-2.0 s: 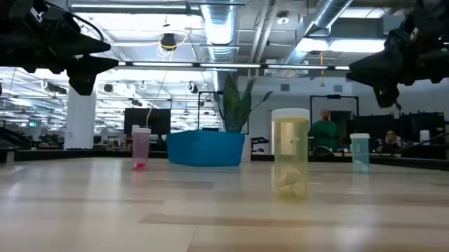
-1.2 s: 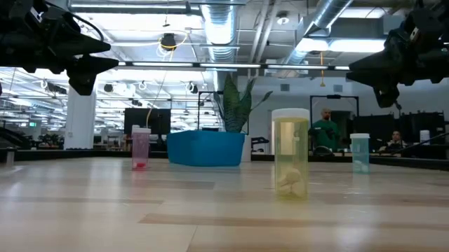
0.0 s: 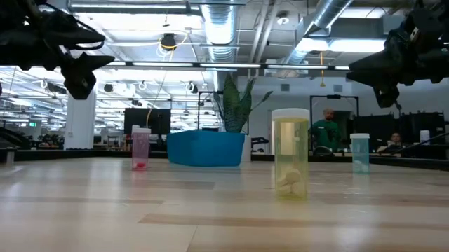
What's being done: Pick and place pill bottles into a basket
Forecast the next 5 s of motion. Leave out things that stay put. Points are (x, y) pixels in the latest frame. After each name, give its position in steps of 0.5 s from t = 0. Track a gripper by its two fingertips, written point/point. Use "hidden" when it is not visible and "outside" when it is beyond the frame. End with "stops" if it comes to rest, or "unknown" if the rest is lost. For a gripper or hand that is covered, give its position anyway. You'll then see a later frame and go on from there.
pink pill bottle: (140, 149) (140, 149) (140, 149) (140, 149) (142, 149) (162, 124) (190, 107) hidden hidden hidden hidden
robot's left gripper: (113, 55)/(104, 38) (129, 88)/(122, 81) (144, 116)/(134, 114) (148, 136)/(135, 134) (153, 139)/(145, 139) (169, 116)/(166, 114) (193, 101)/(196, 99) (187, 139)/(190, 139) (183, 140)/(187, 141) (191, 78)/(194, 77) (133, 56)/(130, 50)

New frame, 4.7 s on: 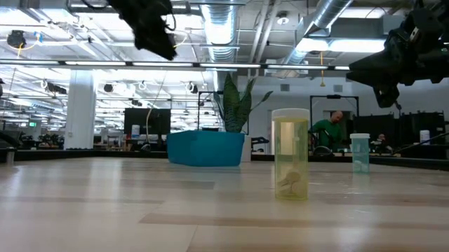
pale yellow pill bottle: hidden hidden hidden hidden hidden hidden hidden (128, 104) (188, 111) (204, 125) (205, 131)
robot's left gripper: (173, 58)/(176, 55) (92, 41)/(86, 33) (21, 47)/(11, 41) (2, 72)/outside outside outside outside (150, 87)/(155, 84) (188, 111)/(191, 108) (205, 123)/(208, 123) (204, 128)/(207, 128)

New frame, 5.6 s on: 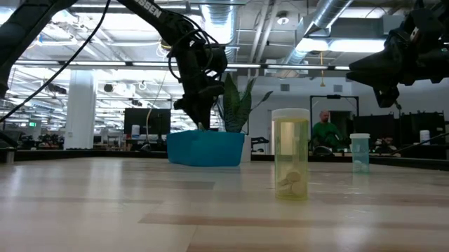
robot's left gripper: (204, 130)/(207, 130) (202, 133)/(206, 133) (205, 133)/(209, 132) (204, 133)/(208, 132) (202, 129)/(207, 128) (213, 76)/(217, 71) (172, 24)/(172, 11) (39, 10)/outside outside outside outside

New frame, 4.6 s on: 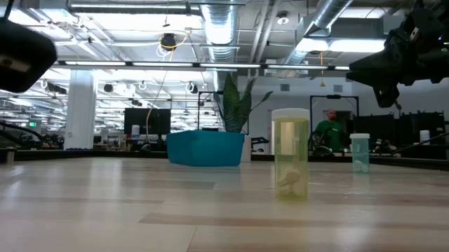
orange pill bottle: hidden hidden hidden hidden (188, 104) (248, 87) (224, 102) (203, 121) (192, 135) hidden hidden
robot's left gripper: outside outside outside outside (212, 82)/(207, 72) (255, 80)/(258, 76) (229, 99)/(234, 97) (208, 114)/(213, 114) (196, 131)/(202, 131) (193, 135)/(199, 135) (191, 138)/(197, 138)

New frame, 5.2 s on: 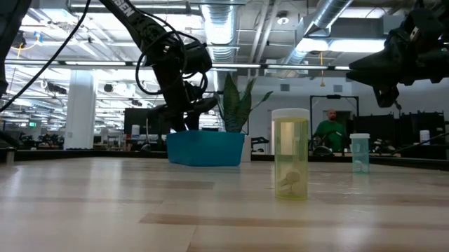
yellow bottle with white pills: (290, 154) (290, 154) (290, 154) (290, 154) (290, 154) (292, 154) (297, 154) (300, 155) (304, 155) (307, 151) (256, 93)
robot's left gripper: (190, 139)/(197, 139) (192, 140)/(198, 139) (191, 136)/(203, 136) (229, 55)/(233, 42) (190, 49)/(170, 19) (239, 142)/(223, 124) (289, 142)/(297, 128) (295, 134)/(304, 114) (315, 137)/(329, 122) (318, 126)/(328, 117) (263, 67)/(270, 63)

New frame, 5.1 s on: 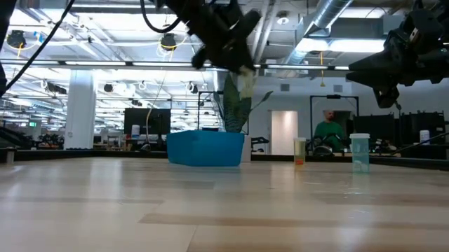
yellow bottle with white pills: (246, 81) (222, 102) (211, 128) (204, 138) hidden hidden hidden hidden hidden hidden hidden
robot's left gripper: (248, 73)/(255, 70) (223, 98)/(230, 96) (211, 125)/(218, 123) (205, 132)/(212, 130) (203, 132)/(214, 130) (203, 27)/(212, 18) outside outside outside (115, 16)/outside (115, 66)/(107, 50)

